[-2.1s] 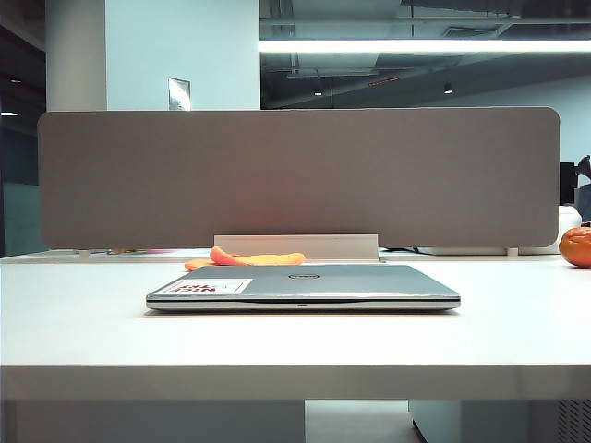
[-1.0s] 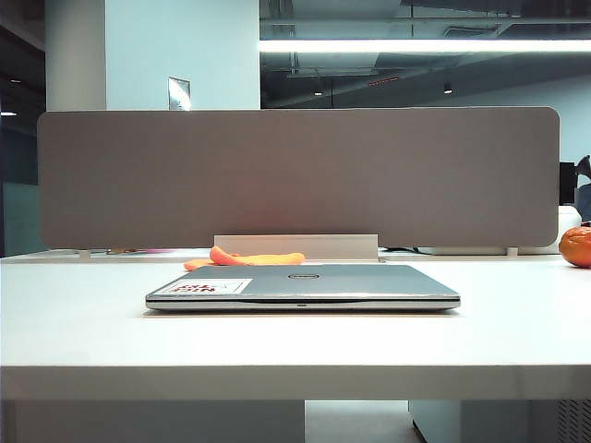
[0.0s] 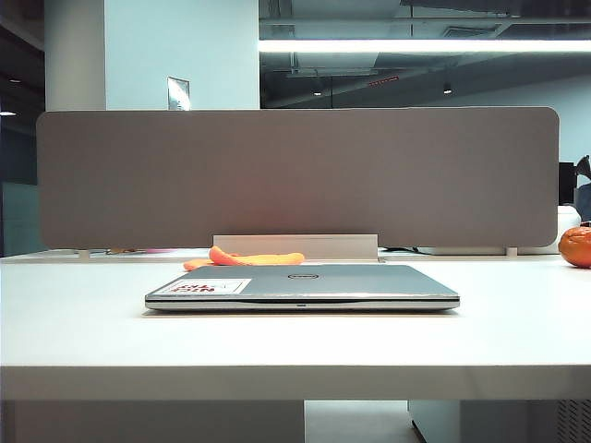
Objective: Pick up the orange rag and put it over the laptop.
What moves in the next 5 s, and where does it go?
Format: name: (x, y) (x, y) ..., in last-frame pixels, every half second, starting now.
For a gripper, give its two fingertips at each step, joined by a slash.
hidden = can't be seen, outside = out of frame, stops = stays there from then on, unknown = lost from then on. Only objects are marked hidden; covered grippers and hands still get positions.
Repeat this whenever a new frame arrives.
robot's left gripper: outside (40, 118)/(44, 117) (119, 122)/(123, 121) (193, 160)/(196, 159) (223, 210)/(225, 210) (208, 234)/(231, 231) (210, 240)/(235, 234) (212, 254)/(237, 248) (220, 255)/(244, 247) (231, 266)/(250, 260) (232, 264)/(234, 264)

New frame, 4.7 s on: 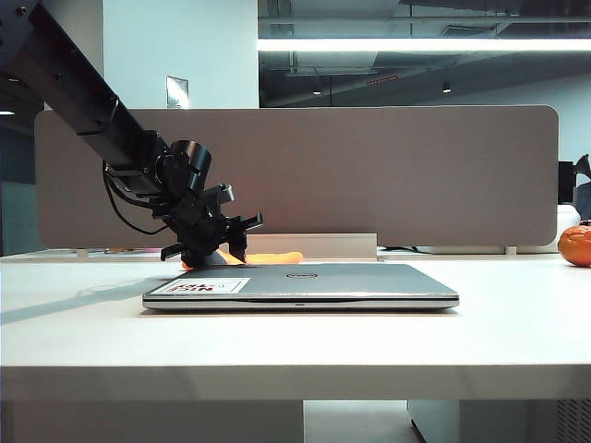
robot's left gripper: (229, 266)/(248, 260) (233, 260)/(238, 259) (224, 263)/(253, 251) (223, 265)/(247, 256) (229, 264)/(241, 258) (234, 256)/(237, 255) (238, 212)/(242, 210) (231, 258)/(254, 245) (228, 262)/(251, 250) (236, 260)/(246, 255) (243, 256)/(245, 254)

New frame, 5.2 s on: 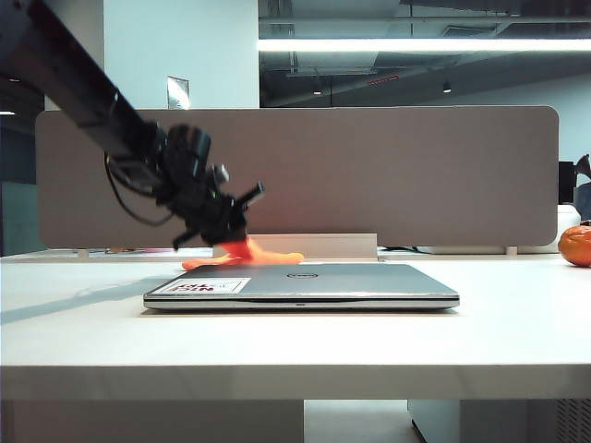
orange rag: (244, 255) (261, 182) (245, 130) (230, 163) (250, 202) (279, 243) (281, 258) (270, 258) (266, 272) stops
robot's left gripper: (247, 237)/(249, 236) (258, 117)/(261, 115) (253, 44)/(256, 42) (247, 79)/(249, 77) (266, 97)/(269, 96) (323, 199)/(327, 198) (307, 230)/(342, 223) (262, 200)/(296, 198) (244, 182)/(278, 179) (228, 126)/(232, 126) outside

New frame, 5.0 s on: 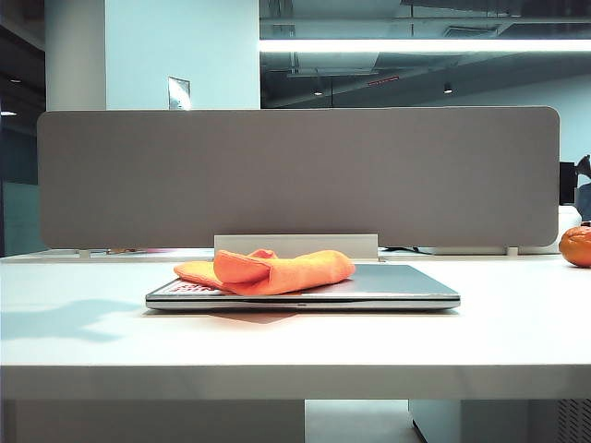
robot's left gripper: outside outside outside outside (62, 49)/(67, 49) (48, 78)/(53, 78) outside outside outside outside outside

